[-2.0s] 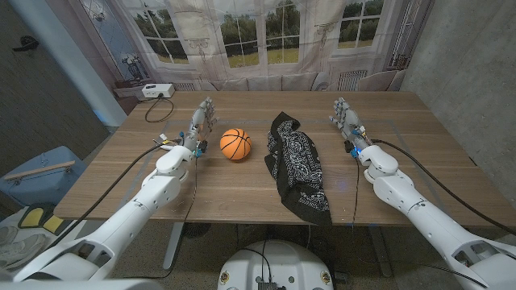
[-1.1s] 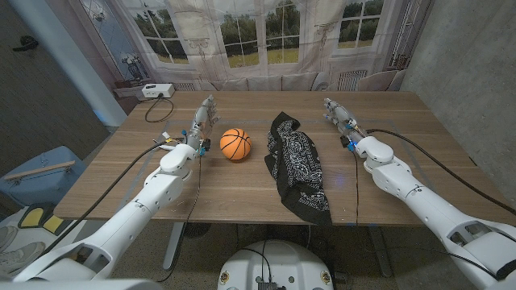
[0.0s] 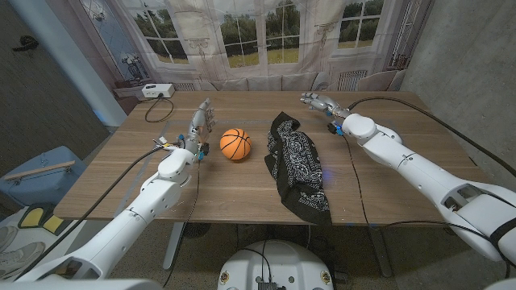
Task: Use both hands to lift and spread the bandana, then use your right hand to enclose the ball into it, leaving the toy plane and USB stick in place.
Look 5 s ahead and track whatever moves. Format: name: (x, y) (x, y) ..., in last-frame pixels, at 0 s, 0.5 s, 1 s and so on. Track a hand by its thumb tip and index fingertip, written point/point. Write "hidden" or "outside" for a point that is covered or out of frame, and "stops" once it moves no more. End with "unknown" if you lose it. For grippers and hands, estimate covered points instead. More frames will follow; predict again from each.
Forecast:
right robot hand: (310, 107)/(302, 94) (297, 104)/(292, 95) (287, 105)/(286, 96) (279, 107)/(280, 98) (278, 111)/(278, 99) (280, 113)/(279, 101) (281, 115)/(280, 104) (283, 118)/(282, 108) (285, 120)/(283, 110) (287, 119)/(285, 110) (291, 115)/(287, 110)

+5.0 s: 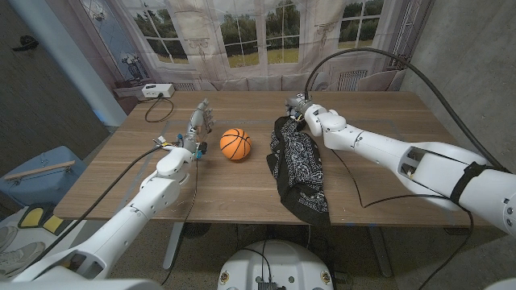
black paisley bandana: (298, 168) (298, 163) (301, 155) (307, 146) (314, 129) (318, 114) (318, 109) (314, 103) (313, 99) (309, 96) (310, 94)
left robot hand: (204, 104)/(206, 99) (212, 102)/(214, 97) (223, 105)/(227, 101) (231, 107)/(238, 104) (241, 109)/(248, 106) (255, 108)/(261, 105) (272, 110)/(277, 106) (287, 110)/(289, 106) (293, 114)/(293, 106) (295, 114)/(292, 106) (294, 120)/(292, 110)
right robot hand: (291, 115)/(287, 110) (298, 95)/(294, 90) (309, 77)/(305, 72) (324, 60)/(320, 54) (338, 43)/(334, 35) (343, 27)/(340, 16) (338, 14)/(336, 4) (333, 9)/(332, 0) (327, 4)/(328, 0) stops

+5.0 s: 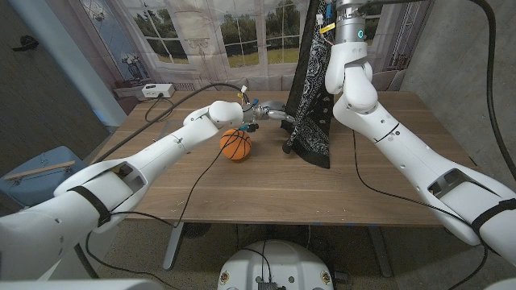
black paisley bandana: (310, 94) (311, 96) (314, 95) (318, 87) (324, 85) (339, 82) (345, 86) (331, 92) (298, 93) (274, 100) (254, 110)
left robot hand: (294, 120)/(292, 110) (294, 123)/(290, 109) (289, 111)/(281, 95) (284, 85)/(276, 65) (298, 67)/(291, 43) (318, 47)/(311, 18) (328, 23)/(317, 3) (308, 5)/(293, 0) (272, 0)/(248, 0) (244, 17)/(224, 9) (219, 38)/(208, 19)
right robot hand: (327, 0)/(330, 0) outside outside (382, 2)/(384, 0) (400, 5)/(400, 0) (425, 6)/(424, 0) (432, 1)/(433, 0) (412, 0)/(415, 0) (377, 0)/(375, 0) (343, 12)/(339, 10) (309, 27)/(305, 23)

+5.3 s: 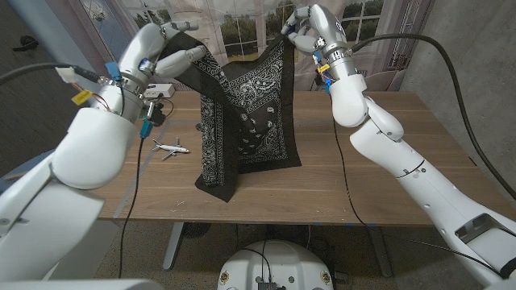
black paisley bandana: (241, 116) (237, 118) (239, 132) (240, 134) (241, 138) (240, 151) stops
left robot hand: (204, 51)/(198, 26) (185, 42)/(169, 18) (197, 88)/(182, 74) (181, 87)/(165, 73) (166, 80)/(148, 64) (159, 48)/(128, 28) (175, 39)/(138, 4) (165, 13)/(130, 0) (168, 6)/(138, 0) (181, 12)/(156, 3) (196, 19)/(174, 6)
right robot hand: (289, 35)/(284, 31) (277, 47)/(272, 43) (272, 55)/(268, 52) (268, 58)/(265, 45) (263, 62)/(261, 42) (257, 69)/(257, 53) (258, 78)/(257, 64) (253, 99)/(249, 80) (246, 117)/(239, 95) (240, 130)/(229, 108) (236, 142)/(220, 121)

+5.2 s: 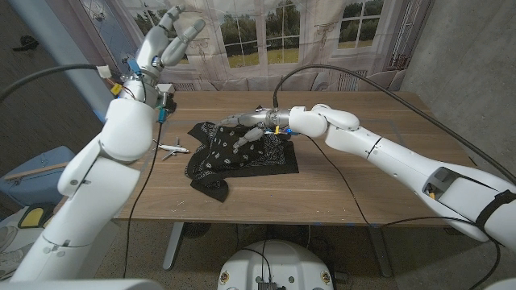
black paisley bandana: (239, 153) (240, 153) (240, 153) (240, 152) (244, 151) (244, 151) (243, 145) (242, 129) (241, 117) (246, 102) (260, 102)
left robot hand: (202, 23)/(181, 7) (206, 27)/(190, 17) (209, 32)/(198, 27) (210, 32)/(202, 30) (212, 31)/(205, 30) (215, 30)/(208, 28) (221, 29)/(216, 27) (226, 28)/(221, 26) (228, 26)/(223, 24) stops
right robot hand: (234, 147)/(216, 126) (234, 149)/(214, 129) (234, 151)/(213, 132) (235, 152)/(214, 133) (239, 149)/(224, 131) (241, 146)/(227, 126) (235, 128)/(222, 109) (232, 109)/(220, 85) (231, 93)/(221, 67) (238, 77)/(235, 51) (253, 77)/(253, 52)

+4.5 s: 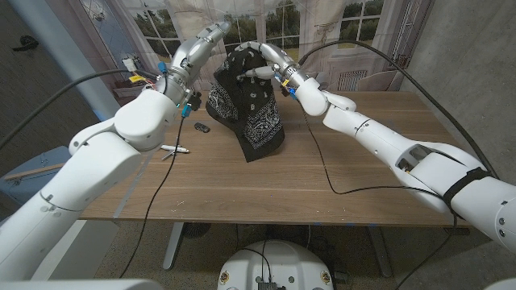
black paisley bandana: (246, 102) (260, 102) (278, 110) (285, 113) (272, 109) (277, 104) (284, 108) (293, 120) (296, 124) stops
left robot hand: (229, 25)/(224, 23) (230, 25)/(226, 23) (233, 25)/(230, 23) (236, 24)/(234, 23) (239, 23)/(237, 22) stops
right robot hand: (238, 77)/(235, 51) (253, 77)/(253, 52) (268, 90)/(268, 64) (277, 93)/(277, 68) (272, 85)/(269, 60) (285, 76)/(286, 58) (293, 79)/(298, 65) (296, 98)/(300, 81) (299, 111)/(301, 92) (302, 115)/(296, 95) (299, 118)/(285, 99)

